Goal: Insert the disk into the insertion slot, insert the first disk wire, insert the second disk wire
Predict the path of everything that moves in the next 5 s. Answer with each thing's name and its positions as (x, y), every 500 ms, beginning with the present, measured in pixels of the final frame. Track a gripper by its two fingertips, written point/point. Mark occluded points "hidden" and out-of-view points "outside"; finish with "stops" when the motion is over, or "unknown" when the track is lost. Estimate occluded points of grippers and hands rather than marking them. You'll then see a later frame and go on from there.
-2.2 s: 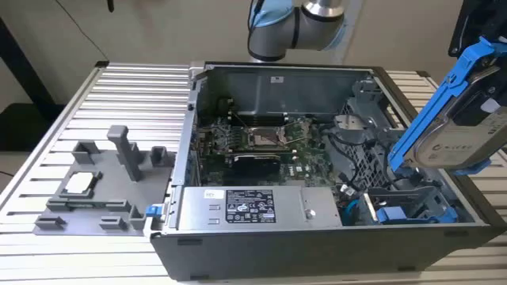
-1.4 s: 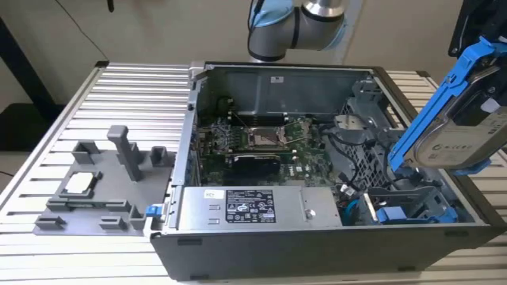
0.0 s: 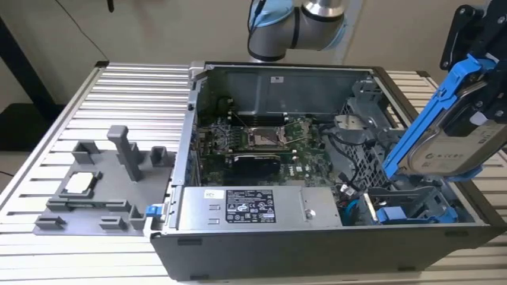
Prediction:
hard disk in blue caddy: (450, 126) (445, 133) (441, 138) (437, 144) (433, 149) (429, 153) (426, 158) (424, 161) (423, 163) (421, 165) (418, 167)
gripper: (441, 119)/(454, 134) (437, 125)/(449, 140) (433, 131)/(446, 146) (432, 137)/(444, 151) (429, 142)/(440, 157) (426, 147)/(437, 162) (423, 152)/(434, 167) (422, 155)/(433, 169) (420, 157)/(431, 171) (417, 157)/(427, 171) (414, 159)/(424, 173)

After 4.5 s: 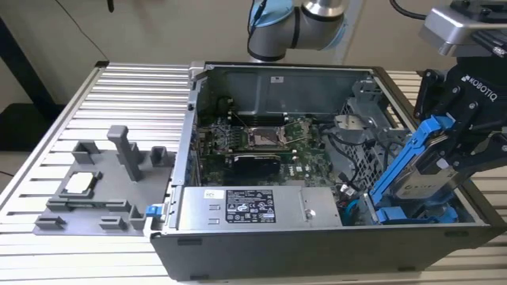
hard disk in blue caddy: (421, 165) (418, 167) (416, 169) (412, 173) (409, 177) (407, 179) (407, 179) (407, 180) (395, 205) stops
gripper: (417, 157)/(427, 171) (414, 159)/(424, 173) (410, 163)/(419, 176) (406, 166)/(415, 180) (403, 170)/(412, 184) (402, 172)/(410, 185) (402, 172)/(410, 185) (402, 172)/(410, 185) (400, 170)/(412, 187) stops

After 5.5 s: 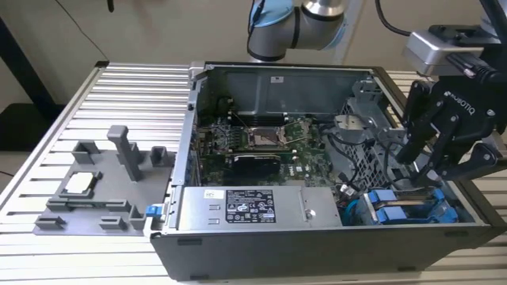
gripper: (406, 160)/(422, 182) (408, 158)/(425, 179) (417, 157)/(434, 178) (427, 154)/(444, 176) (432, 151)/(450, 172) (429, 150)/(449, 171) (428, 149)/(447, 169) (429, 148)/(449, 169) (426, 149)/(445, 170) (423, 147)/(441, 168) (425, 145)/(443, 166)

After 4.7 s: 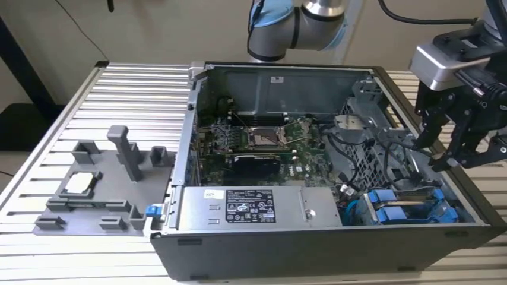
gripper: (423, 145)/(441, 166) (427, 146)/(445, 166) (432, 146)/(450, 167) (433, 147)/(451, 167) (432, 148)/(450, 169) (432, 148)/(450, 169) (434, 152)/(446, 165) (438, 156)/(442, 161) stops

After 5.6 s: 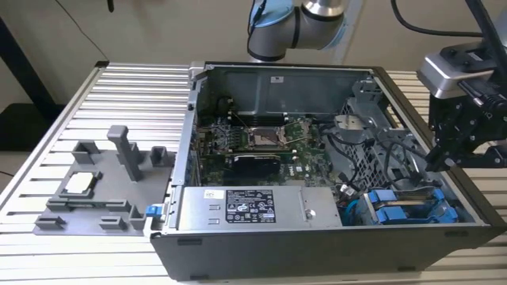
gripper: (435, 161)/(439, 167) (430, 163)/(434, 168) (428, 166)/(432, 171) (427, 170)/(430, 175) (426, 174)/(429, 180) (425, 176)/(428, 182) (424, 178)/(428, 184) (424, 178)/(428, 184) stops

